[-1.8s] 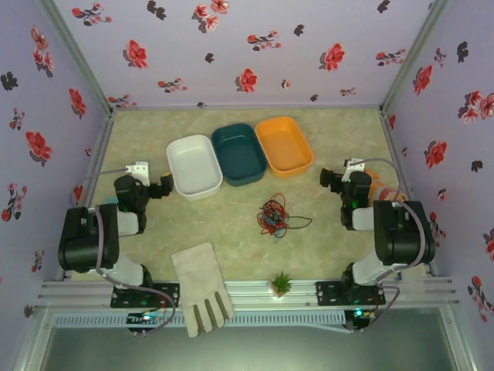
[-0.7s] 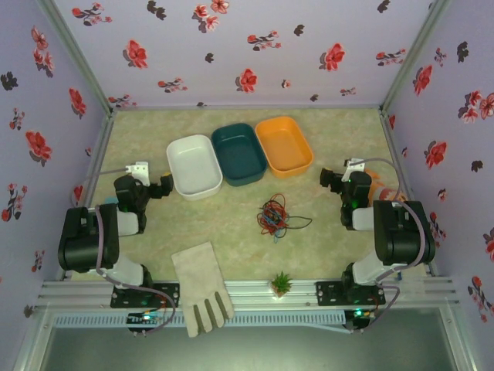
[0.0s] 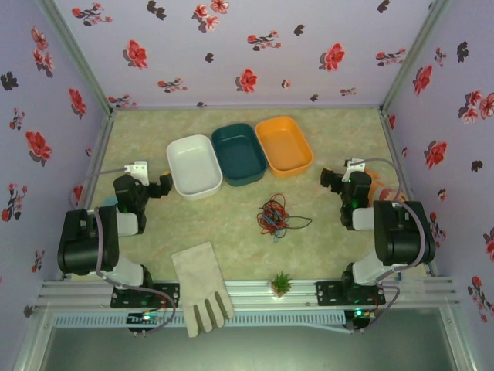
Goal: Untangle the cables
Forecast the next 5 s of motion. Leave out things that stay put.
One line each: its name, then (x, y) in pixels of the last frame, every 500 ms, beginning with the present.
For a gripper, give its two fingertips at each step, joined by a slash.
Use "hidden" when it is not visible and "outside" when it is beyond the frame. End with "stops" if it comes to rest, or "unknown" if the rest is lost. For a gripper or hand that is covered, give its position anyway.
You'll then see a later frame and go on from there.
black cable: (285, 217) (285, 217) (285, 217) (285, 217) (285, 217) (285, 217) (283, 217) (281, 217) (276, 212) (272, 207) (272, 206)
black cable: (275, 219) (275, 219) (275, 219) (275, 219) (275, 219) (275, 219) (271, 218) (268, 218) (264, 218) stops
tangle of red, blue and black cables: (272, 217) (272, 217) (272, 217) (272, 217) (272, 217) (272, 217) (269, 218) (265, 220) (260, 220) stops
robot's left gripper: (141, 172)/(166, 172) (124, 162)/(152, 159) (164, 162)/(189, 161) (210, 176)/(233, 182) (252, 182)/(269, 191) (263, 199)/(278, 209) (266, 204)/(274, 210) (262, 209)/(262, 209) (247, 212)/(247, 212) stops
robot's right gripper: (329, 169)/(354, 173) (340, 160)/(367, 167) (329, 167)/(357, 175) (318, 187)/(343, 196) (317, 210)/(337, 222) (307, 220)/(323, 230) (303, 223)/(310, 229) (310, 220)/(310, 220) (326, 207)/(326, 208) (317, 204)/(325, 208) (290, 205)/(300, 206)

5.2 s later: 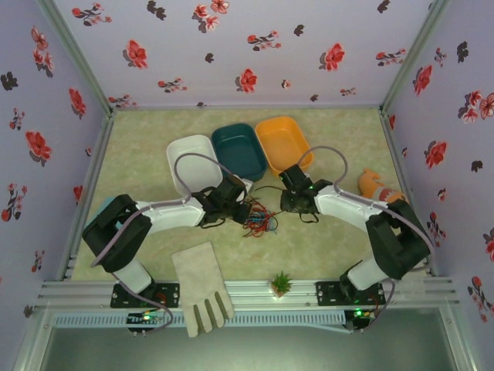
black cable: (272, 206) (272, 206) (275, 206) (279, 209) (279, 209) (284, 208) (290, 207) (297, 208) (305, 209) (305, 202) (306, 193)
black cable: (262, 217) (262, 217) (263, 218) (264, 218) (264, 218) (268, 216) (273, 215) (280, 215) stops
tangle of red, blue and black cables: (259, 220) (259, 220) (259, 220) (260, 220) (261, 221) (264, 218) (270, 215) (277, 213) (284, 211) stops
robot's left gripper: (247, 209)/(247, 209) (247, 209)/(247, 209) (248, 211)/(248, 211) (249, 210)/(250, 211) (250, 211)/(250, 211) (252, 208)/(252, 209) (251, 206)/(254, 207) (243, 207)/(252, 211) (255, 188)/(275, 202) (267, 193)/(286, 208) (270, 203)/(277, 209)
robot's right gripper: (287, 203)/(297, 204) (285, 200)/(295, 200) (291, 197)/(296, 197) (301, 201)/(306, 202) (302, 200)/(307, 202) (312, 204)/(312, 204) (327, 199)/(327, 199) (341, 198)/(342, 198) (338, 198)/(338, 198) (336, 192)/(336, 192) (330, 178)/(331, 178)

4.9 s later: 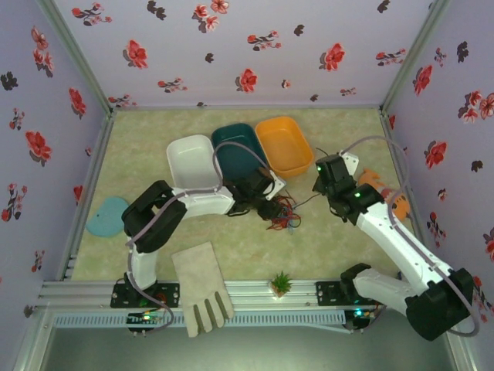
black cable: (306, 197) (308, 177) (310, 156) (311, 127) (298, 87) (298, 113) (299, 139) (290, 146) stops
black cable: (285, 214) (277, 216) (269, 218) stops
tangle of red, blue and black cables: (283, 213) (275, 215) (268, 218) stops
robot's left gripper: (270, 202)/(278, 209) (269, 210)/(270, 210) (260, 213)/(260, 214) (256, 214)/(257, 214) (254, 209)/(259, 213) (246, 198)/(266, 212) (238, 184)/(262, 197) (237, 183)/(260, 195) (237, 183)/(261, 195) (237, 184)/(261, 196) (241, 188)/(263, 200)
robot's right gripper: (331, 179)/(331, 179) (320, 151)/(321, 151) (330, 117)/(330, 117) (330, 75)/(331, 75) (319, 50)/(320, 50) (314, 62)/(314, 62) (308, 92)/(308, 92) (294, 126)/(295, 126) (292, 141)/(293, 141) (285, 138)/(300, 138) (293, 132)/(321, 135)

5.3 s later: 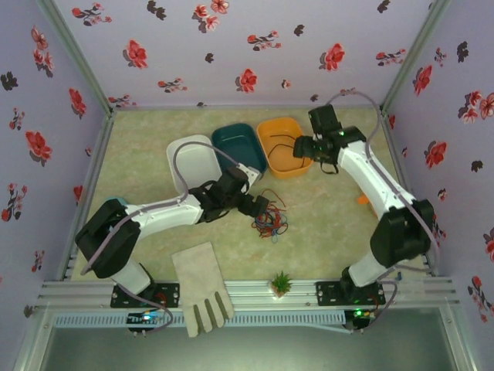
black cable: (272, 220) (273, 220) (274, 218) (272, 213) (272, 213) (274, 210) (281, 201) (291, 192) (302, 185) (304, 177) (309, 170)
tangle of red, blue and black cables: (269, 219) (270, 218) (270, 215) (267, 211) (266, 211) (265, 210) (263, 209) (266, 212) (275, 215) stops
robot's left gripper: (243, 189)/(264, 201) (249, 204)/(268, 215) (255, 207)/(260, 209) (253, 207)/(254, 208) (253, 207)/(254, 207) (253, 207)/(253, 207) (250, 207)/(250, 207) (242, 213)/(242, 213) (241, 214)/(242, 214) (241, 214)/(242, 214) (237, 218)/(237, 218)
robot's right gripper: (300, 151)/(323, 155) (296, 194)/(315, 199) (306, 219)/(316, 222) (288, 217)/(296, 220) (283, 210)/(291, 213) (293, 210)/(293, 210) (312, 192)/(313, 192) (333, 173)/(333, 173) (347, 155)/(348, 155) (347, 138)/(348, 138) (355, 129)/(356, 129)

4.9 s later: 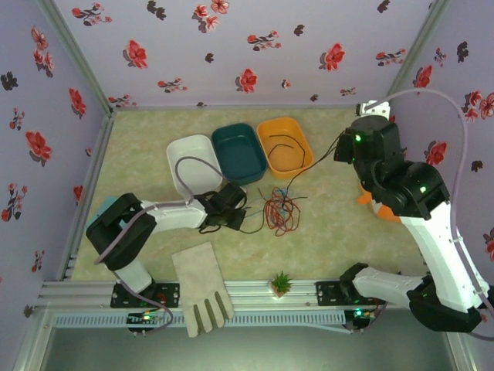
black cable: (307, 172) (319, 159) (321, 159) (319, 171) (297, 137) (286, 129) (282, 135) (285, 143) (290, 151) stops
tangle of red, blue and black cables: (278, 213) (273, 211) (264, 215) (259, 220) stops
robot's left gripper: (237, 217)/(237, 217) (230, 222)/(231, 222) (218, 225)/(219, 225) (218, 215)/(221, 216) (217, 191)/(242, 204) (227, 179)/(252, 192) (234, 175)/(258, 189) stops
robot's right gripper: (353, 131)/(354, 131) (380, 109)/(381, 109) (395, 101)/(396, 101) (369, 108)/(370, 108) (317, 88)/(318, 88) (315, 75)/(316, 75) (306, 90)/(307, 90) (305, 123)/(306, 123) (298, 141)/(298, 141) (286, 140)/(290, 139) (284, 128)/(295, 128)

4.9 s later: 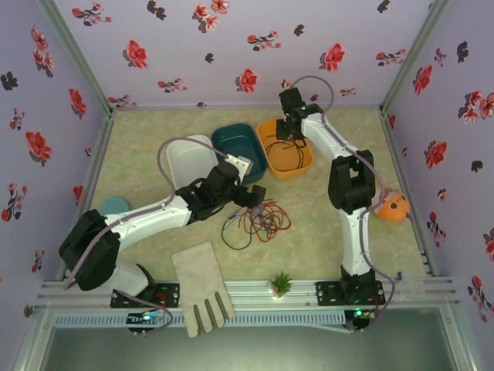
robot's left gripper: (237, 177)/(261, 188) (236, 178)/(261, 187) (236, 177)/(261, 187) (235, 177)/(260, 186) (233, 176)/(258, 185) (232, 176)/(257, 184) (232, 175)/(257, 184) (231, 176)/(256, 185) (232, 176)/(257, 185) (232, 179)/(256, 187) (221, 198)/(242, 204)
robot's right gripper: (282, 135)/(293, 135) (293, 122)/(304, 122) (299, 137)/(310, 137) (305, 143)/(305, 143) (299, 126)/(300, 126) (292, 131)/(293, 131) (281, 144)/(282, 144) (280, 152)/(285, 150) (281, 132)/(291, 130) (288, 143)/(300, 141) (293, 185)/(305, 186)

